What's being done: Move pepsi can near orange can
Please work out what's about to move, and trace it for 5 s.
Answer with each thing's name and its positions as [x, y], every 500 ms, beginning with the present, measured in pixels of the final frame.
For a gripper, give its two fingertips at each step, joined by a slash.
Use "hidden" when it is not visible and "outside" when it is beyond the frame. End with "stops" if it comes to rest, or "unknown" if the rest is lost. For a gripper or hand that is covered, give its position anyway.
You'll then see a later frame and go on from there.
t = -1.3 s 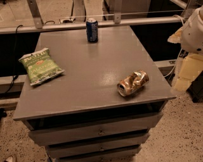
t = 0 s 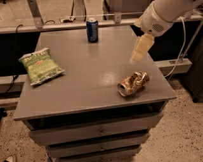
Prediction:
blue pepsi can: [92, 30] [92, 30] [92, 30] [92, 30] [92, 30] [92, 30] [92, 30] [92, 30] [93, 28] [97, 25] [109, 27]
robot gripper: [133, 62]/[135, 24] [116, 49]/[124, 16] [110, 44]/[120, 14] [105, 42]/[117, 16] [95, 40]/[108, 18] [89, 40]/[101, 21] [88, 40]/[99, 22] [88, 34]/[93, 25] [88, 30]/[91, 24] [93, 27]/[96, 21] [106, 29]/[108, 23]

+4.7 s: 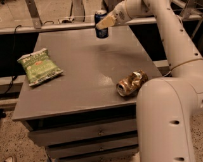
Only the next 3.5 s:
blue pepsi can: [101, 24] [112, 30] [121, 41] [126, 51] [130, 59] [129, 61] stops
robot gripper: [97, 27]/[100, 21] [108, 33]/[111, 26] [117, 44]/[119, 35] [124, 54]/[125, 45] [128, 62]/[129, 53] [127, 64]/[129, 54] [131, 68]/[133, 50] [136, 72]/[137, 45]

